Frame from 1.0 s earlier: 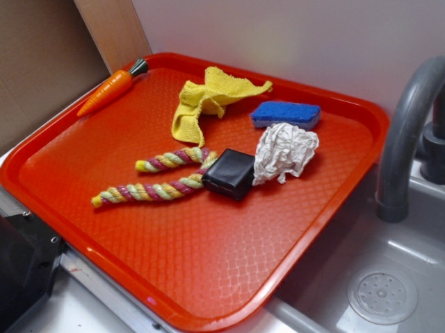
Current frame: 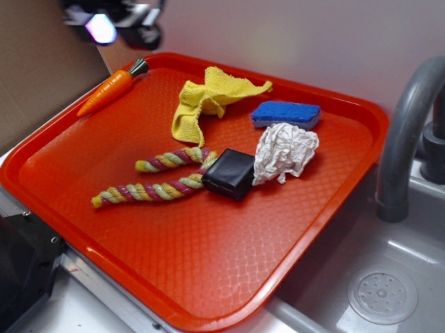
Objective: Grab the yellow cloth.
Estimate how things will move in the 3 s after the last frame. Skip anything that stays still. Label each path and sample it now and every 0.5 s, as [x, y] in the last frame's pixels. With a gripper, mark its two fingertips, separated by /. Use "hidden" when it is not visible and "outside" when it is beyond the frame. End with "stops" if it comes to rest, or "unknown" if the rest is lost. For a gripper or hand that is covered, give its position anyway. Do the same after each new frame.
yellow cloth: [209, 100] [206, 106] [203, 112] [200, 119] [197, 119] [190, 107] [146, 69]
robot's right gripper: [103, 43]/[140, 43] [206, 70]/[236, 77] [209, 100]/[224, 126] [179, 80]/[197, 108] [184, 114]/[203, 141] [183, 100]/[197, 115] [148, 77]/[157, 86]

